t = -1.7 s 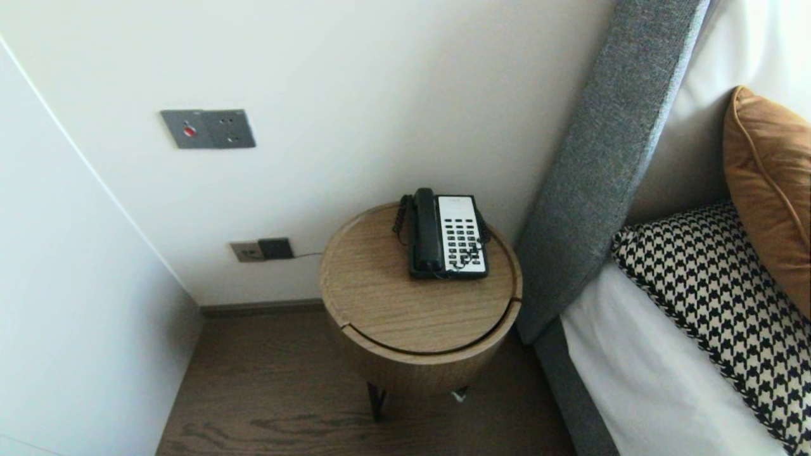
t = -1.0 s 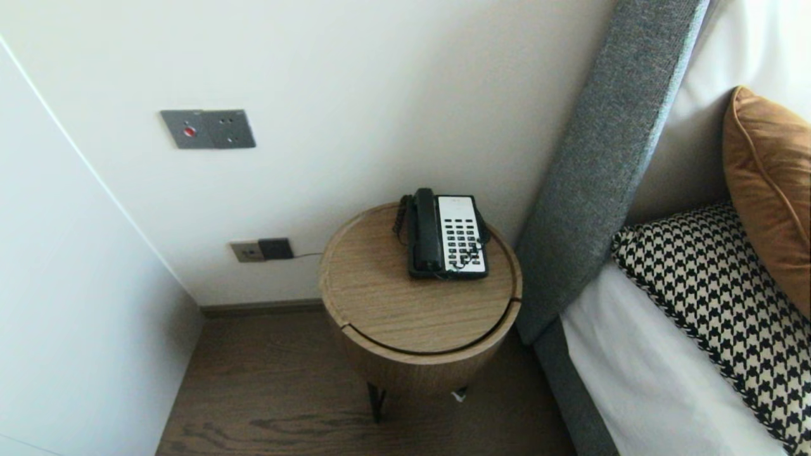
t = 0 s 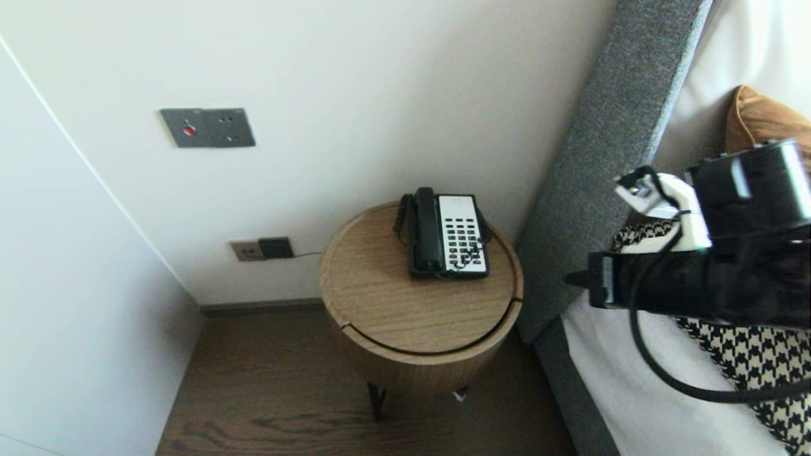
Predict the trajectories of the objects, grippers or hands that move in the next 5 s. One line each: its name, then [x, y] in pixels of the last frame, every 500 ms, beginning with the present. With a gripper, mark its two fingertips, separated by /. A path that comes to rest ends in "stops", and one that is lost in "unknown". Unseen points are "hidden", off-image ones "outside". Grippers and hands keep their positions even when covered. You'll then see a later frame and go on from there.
wooden drawer with curved front: [426, 326] [426, 326] [426, 326] [426, 326] [426, 326] [426, 327] [427, 333] [434, 356] [443, 387] [448, 407] [450, 410]
black remote control: hidden hidden hidden hidden hidden hidden hidden [430, 354] [440, 385] [446, 406] [447, 408]
robot's right gripper: [560, 282]/[562, 282] [502, 331]/[504, 331] [493, 343]/[495, 343] [487, 343]/[489, 344] [488, 348]/[490, 348] [483, 338]/[485, 338] [486, 349]/[488, 349] [498, 374]/[500, 374] [511, 414]/[513, 414] [525, 455]/[527, 455] outside

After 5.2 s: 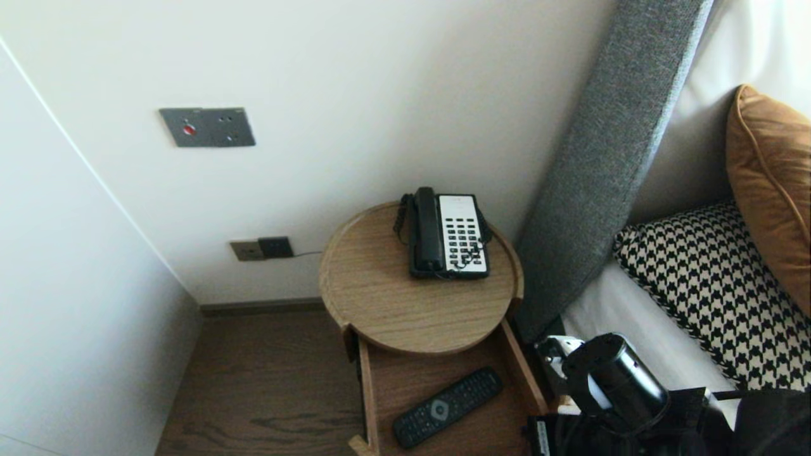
robot's right gripper: [523, 440]/[525, 439] [509, 407]/[511, 405] [523, 431]/[523, 428] [520, 429]/[520, 426] [496, 418]/[492, 400] [496, 440]/[482, 389] [488, 442]/[473, 381] [476, 445]/[459, 379] [470, 454]/[454, 386] [466, 452]/[451, 386] [463, 453]/[449, 388]

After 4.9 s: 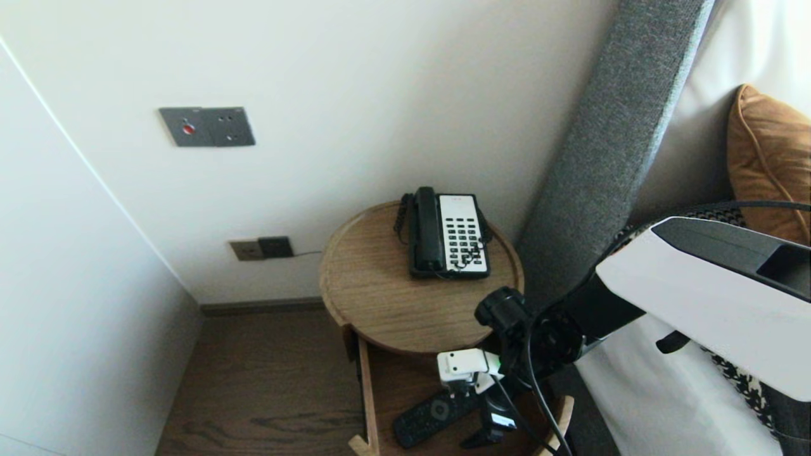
black remote control: [447, 408] [447, 410] [447, 418] [448, 416] [452, 411] [455, 406] [460, 399] [460, 390] [454, 374] [446, 357] [432, 334]
robot's right gripper: [463, 453]/[449, 388] [463, 452]/[449, 389] [460, 433]/[455, 408] [461, 421]/[458, 410] [463, 417]/[461, 406] [468, 410]/[466, 399] [474, 404]/[472, 393] [474, 394]/[472, 383] [474, 387]/[472, 376] [465, 365]/[464, 354] [442, 338]/[442, 328]

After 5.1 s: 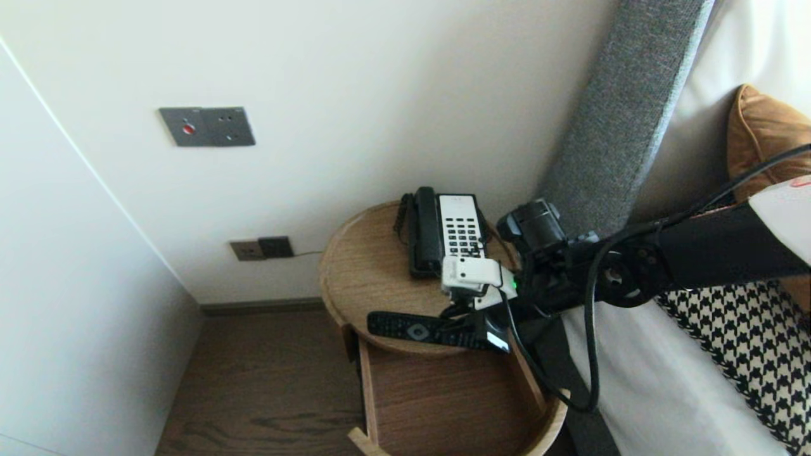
black remote control: [430, 331] [431, 314] stops
robot's right gripper: [439, 333]/[439, 323] [435, 315]/[435, 306] [437, 318]/[437, 310] [437, 319]/[438, 310] [437, 336]/[439, 300] [439, 335]/[444, 285] [464, 325]/[466, 314] [525, 354]/[525, 352] [597, 432]/[598, 430] outside outside

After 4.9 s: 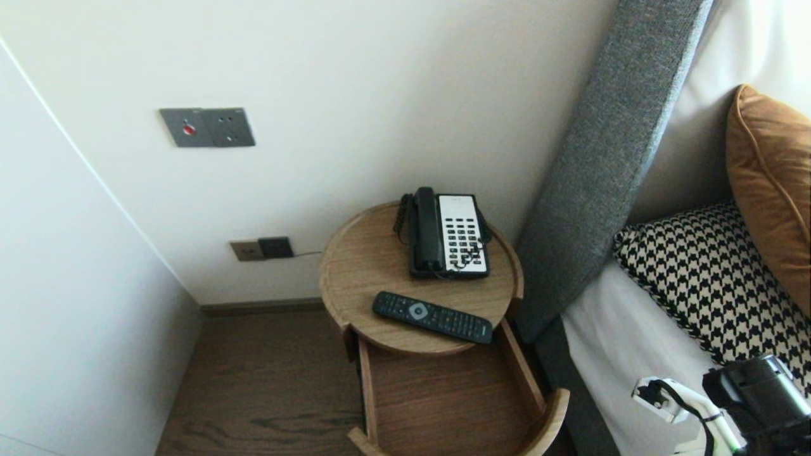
wooden drawer with curved front: [449, 404] [449, 404] [449, 404] [440, 377] [431, 345] [426, 328] stops
robot's right gripper: outside outside outside [527, 421]/[529, 420] [503, 380]/[504, 379] [489, 355]/[490, 355] [488, 354]/[489, 354] [503, 377]/[505, 377] [527, 379]/[529, 378] [565, 381]/[567, 380] [613, 404]/[615, 403]

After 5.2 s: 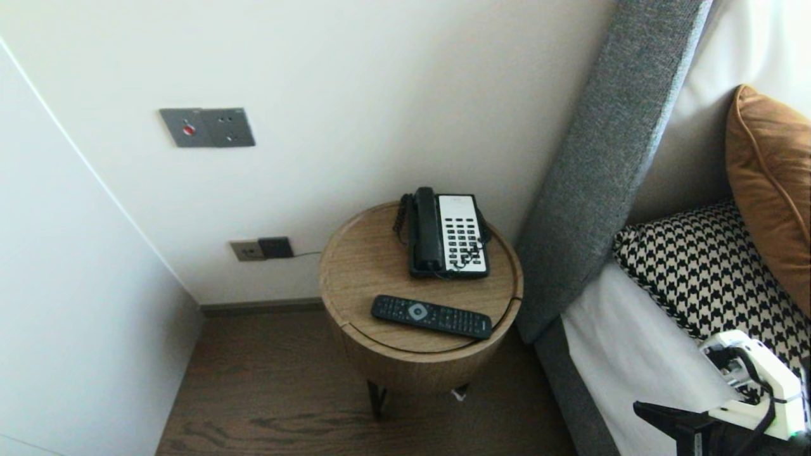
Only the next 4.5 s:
robot's right gripper: [628, 412]/[630, 411] [658, 439]/[660, 439] outside outside outside outside outside outside outside outside

